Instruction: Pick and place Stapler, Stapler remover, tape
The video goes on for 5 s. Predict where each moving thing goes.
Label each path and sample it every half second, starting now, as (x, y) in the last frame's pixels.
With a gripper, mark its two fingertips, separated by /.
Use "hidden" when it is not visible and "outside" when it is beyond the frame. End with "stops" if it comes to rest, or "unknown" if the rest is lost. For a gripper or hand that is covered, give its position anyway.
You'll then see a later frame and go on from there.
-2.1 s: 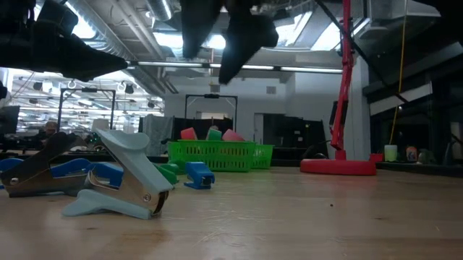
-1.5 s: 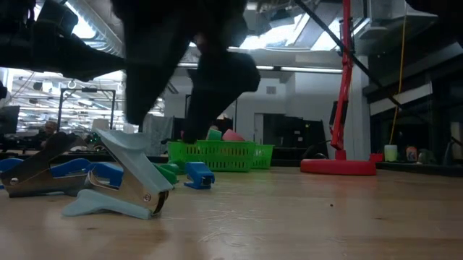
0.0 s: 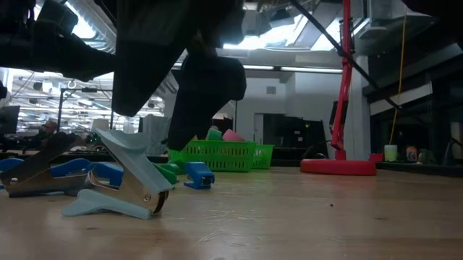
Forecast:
light blue staple remover: (119, 177) (119, 177) (119, 177) (118, 177) (115, 177) (108, 175) (117, 172) (141, 167) (158, 165) (164, 165) (169, 166)
green mini stapler: (156, 176) (156, 176) (156, 176) (156, 176) (156, 176) (156, 176) (154, 176) (152, 176) (150, 176) stops
robot's right gripper: (125, 115)/(174, 149) (137, 127)/(187, 152) (137, 155)/(179, 172) (128, 164)/(163, 177) (125, 161)/(174, 179) (99, 151)/(173, 177) (77, 176)/(160, 194) (107, 185)/(162, 195) (129, 185)/(149, 188) (128, 183)/(153, 187) (142, 184)/(162, 186)

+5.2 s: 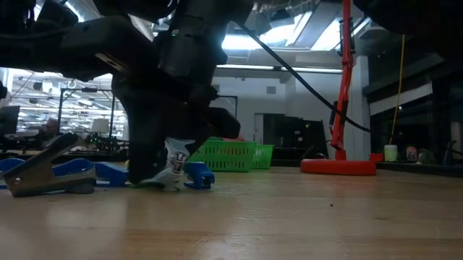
light blue staple remover: (171, 166) (166, 165) (160, 163) (148, 160) (135, 85) (190, 56) (226, 159) stops
green mini stapler: (145, 175) (143, 175) (141, 174) (135, 173) (127, 173) stops
blue mini stapler: (106, 175) (104, 175) (102, 175) (96, 175) (88, 175) stops
robot's right gripper: (137, 182)/(157, 186) (130, 180)/(150, 184) (133, 180)/(151, 182) (117, 173)/(137, 176) (101, 97)/(119, 109) (177, 57)/(186, 63) (246, 100)/(248, 100) (260, 104)/(261, 104) (245, 88)/(245, 89) (235, 101)/(232, 103) (222, 132)/(219, 131)

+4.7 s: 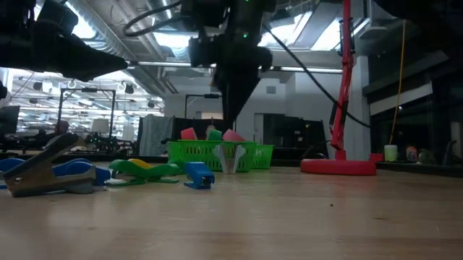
light blue staple remover: (229, 159) (229, 159) (229, 159) (228, 159) (224, 159) (216, 155) (221, 108) (230, 94) (242, 110) hidden hidden
robot's right gripper: (230, 122)/(226, 123) (216, 131)/(213, 131) (218, 138)/(216, 137) (220, 162)/(218, 158) (218, 160)/(218, 159) (212, 154)/(212, 154) (215, 95)/(215, 95) (231, 95)/(231, 96) (242, 121)/(242, 121) (252, 146)/(253, 145) (233, 122)/(235, 121)

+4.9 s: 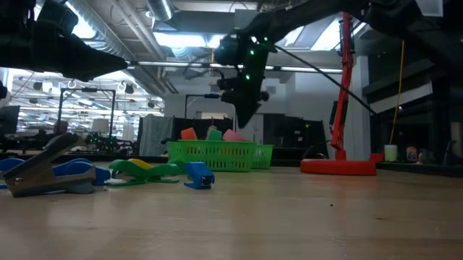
green mini stapler: (162, 173) (162, 173) (162, 173) (167, 172) (180, 171) (192, 170) (205, 169) (210, 168) (213, 168) (235, 172) (218, 168)
blue mini stapler: (200, 176) (200, 176) (200, 176) (201, 176) (204, 176) (207, 176) stops
robot's right gripper: (240, 128)/(242, 127) (210, 107)/(211, 108) (175, 79)/(181, 87) (133, 82)/(146, 94) (154, 144)/(170, 147) (161, 175)/(171, 170) (177, 167)/(186, 165) (196, 152)/(218, 160) (199, 162)/(232, 171) (217, 179)/(236, 181) (202, 172)/(208, 174)

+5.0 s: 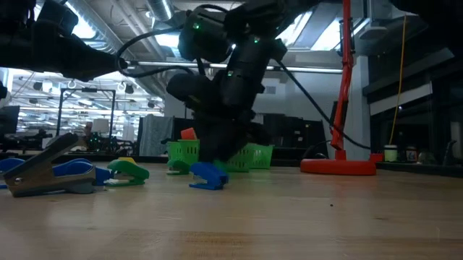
green mini stapler: (218, 168) (179, 130) (169, 96) (187, 102) (196, 116) hidden hidden hidden hidden hidden hidden
robot's right gripper: (202, 172)/(208, 174) (164, 137)/(169, 142) (153, 87)/(158, 91) (184, 100)/(188, 103) (190, 114)/(194, 116) (186, 113)/(192, 116) (185, 111)/(193, 116) (166, 105)/(175, 111) (155, 111)/(164, 117) (176, 125)/(188, 130) (202, 129)/(214, 138)

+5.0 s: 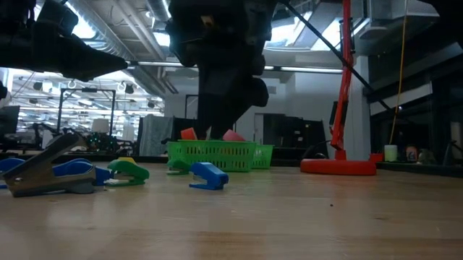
blue mini stapler: (209, 176) (209, 176) (209, 176) (208, 177) (208, 177) (208, 177) (194, 175) (182, 173) (176, 172) (163, 172) (163, 172)
robot's right gripper: (202, 129)/(214, 138) (194, 132)/(217, 145) (188, 155)/(213, 170) (195, 158)/(217, 176) (266, 176)/(253, 178) (230, 188)/(222, 175) (212, 188)/(205, 179) (183, 173)/(184, 172) (213, 178)/(216, 179) (172, 158)/(207, 179) (148, 156)/(192, 178)

